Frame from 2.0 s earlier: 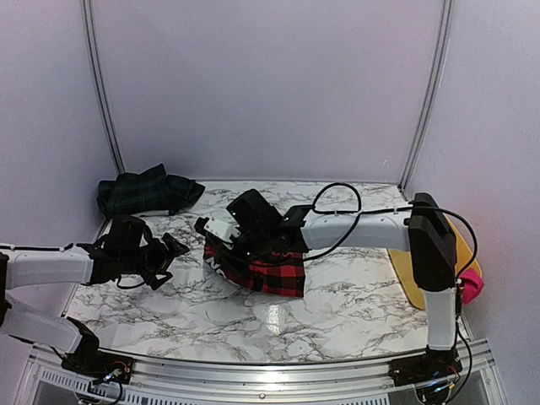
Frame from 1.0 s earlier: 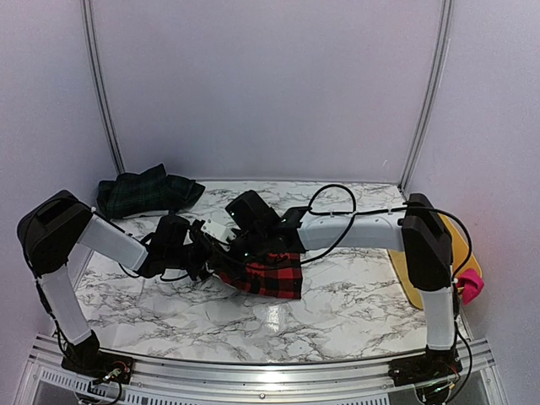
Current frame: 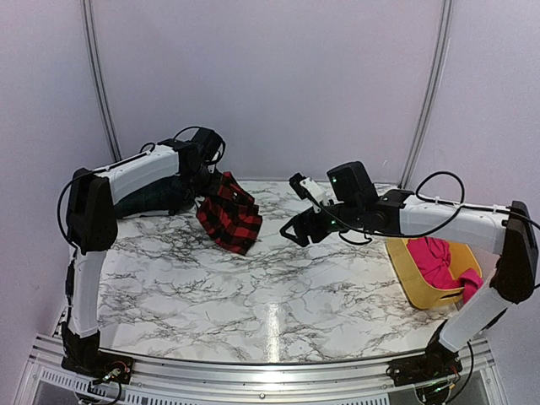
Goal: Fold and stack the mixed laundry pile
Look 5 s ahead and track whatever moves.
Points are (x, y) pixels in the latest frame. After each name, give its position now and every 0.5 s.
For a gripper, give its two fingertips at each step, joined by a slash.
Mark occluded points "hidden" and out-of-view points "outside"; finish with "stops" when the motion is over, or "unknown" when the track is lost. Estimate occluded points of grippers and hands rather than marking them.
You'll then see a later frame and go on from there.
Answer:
red and black plaid garment: (229, 213) (201, 196) (185, 182) (174, 170) (164, 172) (152, 176) (141, 181) stops
robot's left gripper: (207, 192)/(208, 192) (180, 173)/(181, 173) (174, 163)/(175, 163) (160, 149)/(160, 149) (135, 152)/(135, 152) (130, 174)/(131, 174) (119, 171)/(126, 171) (106, 162)/(128, 161) (133, 121)/(157, 117) (156, 153)/(182, 146) (146, 177)/(175, 175)
robot's right gripper: (281, 232)/(301, 219) (286, 231)/(307, 220) (283, 234)/(304, 223) (281, 235)/(301, 224) (275, 232)/(296, 221) (266, 226)/(287, 216) (259, 223)/(281, 213) (273, 216)/(300, 208) (345, 174)/(371, 177) (385, 198)/(413, 204) (411, 246)/(439, 252)

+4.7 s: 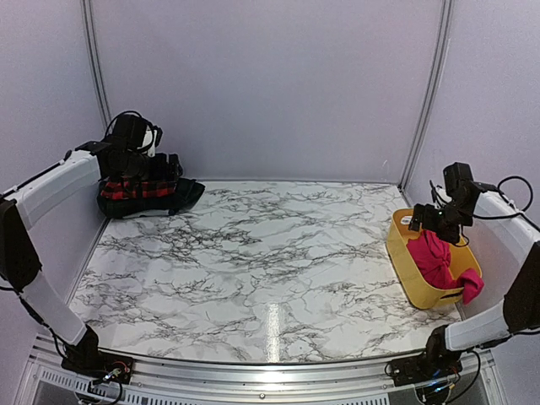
magenta T-shirt: (438, 267) (438, 270) (436, 251) (399, 182) (277, 161) (284, 251) (284, 257) (284, 258) (281, 250) (280, 247) (279, 245)
robot's left gripper: (152, 174)/(181, 171) (148, 176)/(178, 174) (148, 175)/(177, 174) (149, 171)/(178, 168) (151, 171)/(180, 166) (158, 191)/(185, 188) (214, 258)/(229, 263) (225, 295)/(237, 300) (219, 258)/(219, 258) (222, 192)/(222, 192) (246, 212)/(246, 212)
robot's right gripper: (408, 227)/(436, 235) (410, 260)/(436, 263) (437, 216)/(437, 216) (399, 69)/(399, 69) (276, 31)/(276, 31) (331, 172)/(351, 180) (325, 218)/(343, 219) (303, 248)/(322, 246) (346, 244)/(346, 244) (349, 248)/(369, 245) (259, 217)/(270, 203)

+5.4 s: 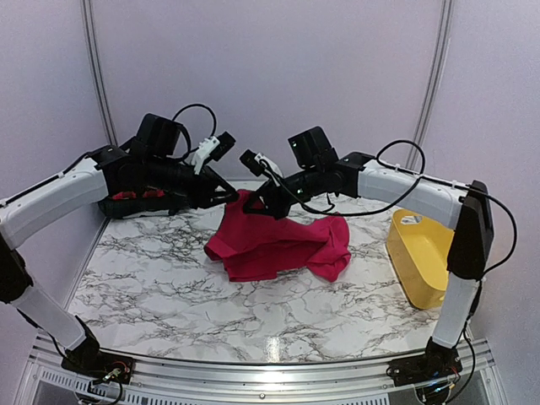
magenta T-shirt: (277, 242) (300, 208) (304, 208) (304, 203) (303, 191) (293, 155) (279, 126) (277, 145) (284, 124) (292, 138) (289, 215)
robot's left gripper: (233, 192)/(237, 196) (182, 227)/(205, 230) (224, 220)/(244, 228) (241, 206)/(258, 212) (243, 201)/(243, 201) (220, 117)/(220, 117) (192, 60)/(192, 60) (187, 72)/(187, 72) (186, 39)/(186, 39) (163, 6)/(163, 6) (195, 114)/(222, 126)
robot's right gripper: (245, 208)/(245, 208) (315, 107)/(315, 107) (318, 108)/(318, 108) (319, 102)/(319, 102) (324, 96)/(324, 96) (358, 67)/(358, 67) (366, 75)/(366, 75) (370, 52)/(370, 52) (398, 21)/(398, 21) outside (336, 105)/(360, 106)

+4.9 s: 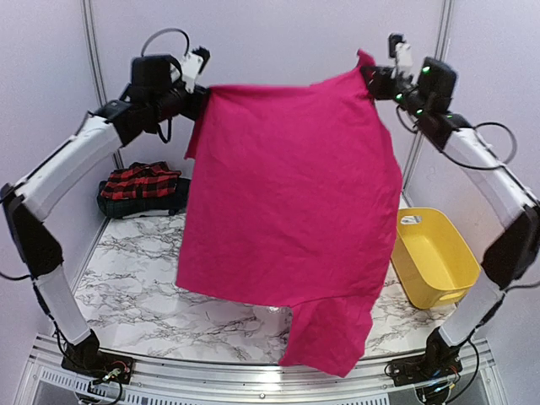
magenta T-shirt: (293, 208) (278, 238) (266, 266) (283, 250) (287, 243) (283, 242) (283, 242) (274, 230) (272, 219) (274, 213) (280, 211)
robot's left gripper: (197, 88)/(209, 94) (185, 135)/(214, 144) (181, 209)/(198, 216) (187, 256)/(198, 259) (199, 219)/(219, 217) (177, 226)/(205, 219) (167, 236)/(196, 229) (162, 240)/(191, 231) (173, 244)/(195, 233) (216, 262)/(228, 259) (239, 246)/(240, 246)
robot's right gripper: (361, 70)/(371, 70) (334, 153)/(359, 155) (297, 226)/(313, 227) (316, 223)/(330, 226) (329, 187)/(343, 191) (313, 268)/(331, 265) (324, 317)/(348, 309) (330, 289)/(330, 289) (365, 161)/(365, 161) (357, 200)/(357, 200) (361, 179)/(361, 179)

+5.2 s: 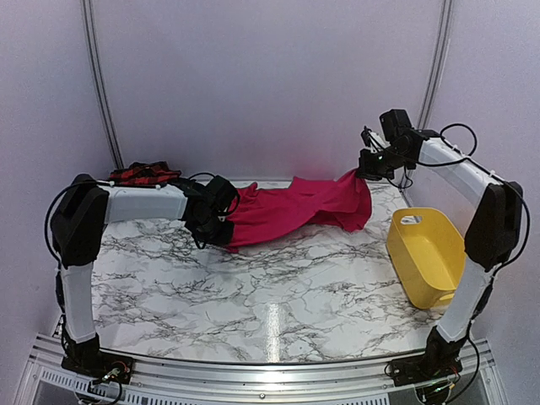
magenta T-shirt: (283, 210) (278, 218) (274, 224) (275, 224) (280, 224) (284, 225) (288, 225) stops
robot's left gripper: (221, 240)/(221, 240) (209, 257)/(224, 275) (188, 270)/(207, 270) (208, 264)/(210, 264) (218, 205)/(218, 205) (233, 253)/(248, 260) (239, 239)/(251, 235) (255, 246)/(267, 241) (263, 230)/(274, 224) (263, 232)/(276, 225) (266, 245)/(274, 242)
robot's right gripper: (357, 175)/(357, 175) (353, 187)/(353, 187) (362, 190)/(362, 190) (343, 199)/(343, 199) (310, 229)/(310, 229) (344, 236)/(344, 236) (345, 236)/(345, 236) (346, 234)/(346, 234) (351, 233)/(351, 233) stops

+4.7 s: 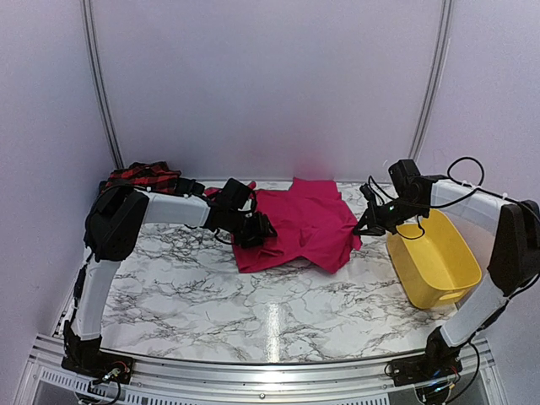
magenta T-shirt: (290, 224) (291, 224) (291, 224) (291, 224) (294, 223) (293, 200) (295, 167) (289, 187) (292, 117) (283, 172) (275, 229)
robot's left gripper: (263, 243)/(276, 236) (268, 245)/(275, 242) (275, 246)/(283, 243) (276, 250)/(289, 245) (278, 248)/(278, 248) (232, 151)/(232, 151) (169, 74)/(169, 74) (180, 74)/(180, 74) (172, 47)/(172, 47) (181, 189)/(181, 189) (168, 250)/(168, 250)
robot's right gripper: (354, 231)/(354, 231) (354, 231)/(354, 231) (355, 230)/(355, 230) (355, 230)/(355, 230) (357, 229)/(357, 229) (390, 172)/(390, 172) (440, 81)/(440, 81) (405, 88)/(405, 88) (393, 39)/(393, 39) (363, 188)/(363, 188) (366, 258)/(366, 258)

